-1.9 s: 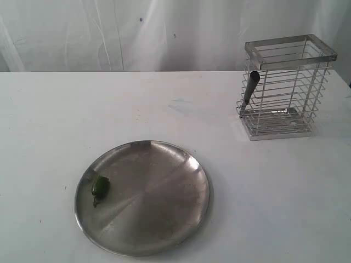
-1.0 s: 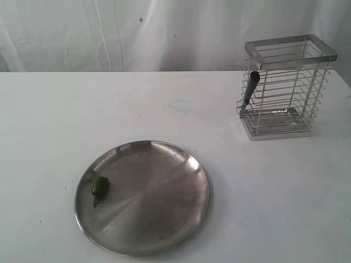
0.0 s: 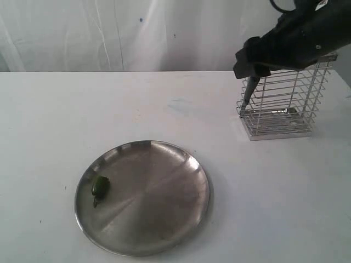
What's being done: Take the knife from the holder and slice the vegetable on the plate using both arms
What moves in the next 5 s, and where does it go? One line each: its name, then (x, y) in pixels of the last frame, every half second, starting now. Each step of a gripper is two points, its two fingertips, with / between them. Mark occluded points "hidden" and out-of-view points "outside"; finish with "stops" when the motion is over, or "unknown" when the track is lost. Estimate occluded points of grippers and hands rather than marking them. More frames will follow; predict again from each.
black knife: (250, 92) (250, 92) (250, 92) (249, 91) (256, 83) (242, 75) (212, 68) (192, 102) (171, 118) (151, 120) (136, 102)
robot's left gripper: outside outside outside outside outside outside outside outside outside outside (48, 163)/(53, 164)
robot's right gripper: (237, 71)/(269, 64) (235, 81)/(263, 72) (233, 85)/(261, 76) (232, 85)/(254, 79) (250, 74)/(259, 71) (275, 56)/(285, 52) (234, 25)/(245, 23) (226, 74)/(238, 70) (209, 76)/(221, 73) (187, 92)/(199, 89) (163, 89)/(176, 87)

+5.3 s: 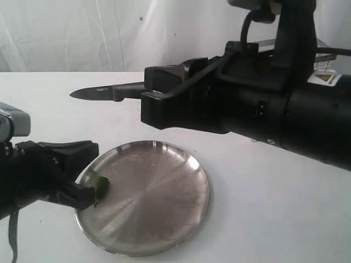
black knife: (129, 91) (107, 122) (98, 123) (95, 118) (114, 91) (112, 78) (110, 81) (107, 83) (104, 83) stops
robot's left gripper: (89, 143)/(96, 145) (97, 122)/(103, 124) (97, 125)/(104, 127) (114, 126)/(120, 129) (129, 132)/(134, 135) (131, 136)/(136, 138) (129, 137)/(134, 139) (131, 138)/(135, 140) (131, 135)/(135, 137) (130, 136)/(135, 137) (131, 138)/(135, 139)
robot's right gripper: (151, 78)/(165, 76) (131, 121)/(144, 117) (121, 156)/(133, 150) (121, 157)/(133, 151) (121, 158)/(133, 152) (115, 144)/(127, 138) (113, 150)/(124, 144) (112, 152)/(124, 146) (108, 150)/(119, 145) stops

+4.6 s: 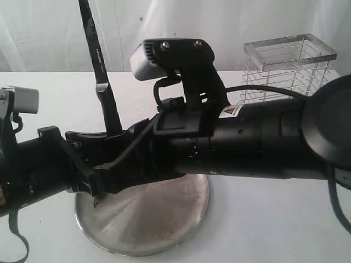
black knife: (102, 83) (102, 84) (102, 91) (152, 104) (166, 145) (164, 159) (157, 166) (149, 173) (148, 190) (163, 205) (164, 210)
robot's left gripper: (131, 137)/(135, 138) (131, 138)/(135, 139) (131, 146)/(135, 147) (127, 140)/(131, 144) (101, 89)/(105, 91) (122, 36)/(123, 36) (173, 75)/(174, 75) (153, 104)/(155, 105) (141, 127)/(142, 128) (124, 92)/(132, 96) (98, 79)/(109, 83)
robot's right gripper: (107, 152)/(118, 147) (107, 153)/(118, 148) (106, 160)/(118, 153) (134, 179)/(145, 173) (162, 216)/(171, 207) (165, 226)/(174, 217) (164, 225)/(173, 216) (168, 231)/(176, 221) (169, 226)/(178, 216) (193, 215)/(199, 205) (175, 216)/(181, 208)

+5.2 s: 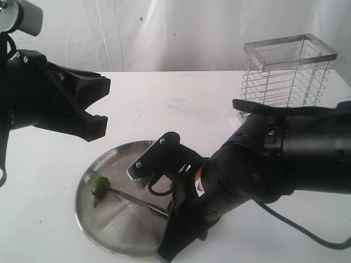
black knife: (158, 211) (151, 209) (153, 215) (152, 214) (156, 209) (159, 204) (161, 201) (161, 201) (157, 201) (154, 199) (169, 184)
robot's left gripper: (98, 79)/(109, 83) (97, 111)/(107, 116) (102, 110)/(112, 115) (103, 110)/(113, 114) (103, 110)/(113, 114) (104, 110)/(113, 114) (104, 110)/(113, 114) (101, 134)/(111, 139) (101, 140)/(110, 145) (101, 140)/(110, 145) (90, 141)/(105, 149)
robot's right gripper: (175, 223)/(180, 216) (167, 223)/(172, 216) (171, 232)/(175, 225) (169, 229)/(173, 222) (170, 233)/(175, 224) (180, 206)/(189, 193) (173, 222)/(180, 193) (182, 234)/(185, 204) (190, 227)/(190, 198) (194, 213)/(194, 202) (204, 207)/(207, 197)

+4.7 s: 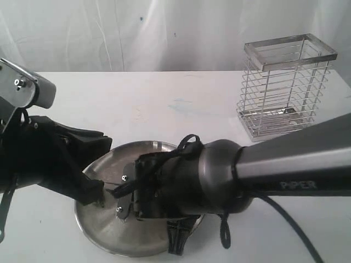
black knife: (154, 195) (179, 178) (204, 161) (200, 157) (195, 155) (191, 155) (200, 156) (209, 158) (217, 159) (224, 176) (218, 188)
small green pepper: (99, 190) (100, 189) (100, 189) hidden hidden hidden hidden hidden hidden hidden (144, 218)
round steel plate: (142, 198) (142, 198) (142, 198) (142, 198) (143, 198) (144, 198) (150, 200) (155, 202) (161, 204) stops
robot's left gripper: (102, 140)/(111, 145) (69, 147)/(95, 156) (79, 194)/(106, 200) (99, 191)/(128, 190) (100, 190)/(129, 187) (100, 199)/(128, 196) (110, 194)/(128, 194) (117, 177)/(135, 182) (142, 219)/(158, 229) (138, 216)/(159, 228) (115, 200)/(139, 213)
robot's right gripper: (194, 210)/(196, 200) (208, 205)/(213, 196) (217, 187)/(223, 180) (215, 184)/(221, 176) (211, 180)/(216, 172) (207, 181)/(212, 174) (206, 181)/(212, 174) (210, 187)/(216, 179) (233, 186)/(239, 178) (241, 206)/(247, 198) (243, 213)/(248, 205)

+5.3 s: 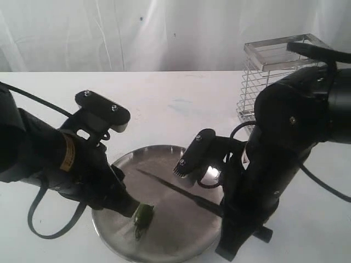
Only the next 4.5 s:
black knife: (207, 205) (195, 221) (185, 220) (186, 220) (185, 219) (183, 216) (183, 217) (184, 218) (182, 218) (181, 219)
robot's left gripper: (106, 178)/(130, 192) (107, 170)/(133, 182) (120, 179)/(144, 191) (126, 190)/(150, 202) (128, 189)/(152, 202) (133, 189)/(156, 203) (132, 185)/(155, 198) (132, 184)/(155, 197) (130, 186)/(153, 199) (129, 187)/(152, 200)
robot's right gripper: (229, 231)/(234, 220) (217, 246)/(221, 235) (210, 246)/(214, 236) (210, 246)/(214, 236) (211, 246)/(214, 236) (208, 242)/(211, 232) (209, 243)/(212, 233) (210, 245)/(214, 235) stops

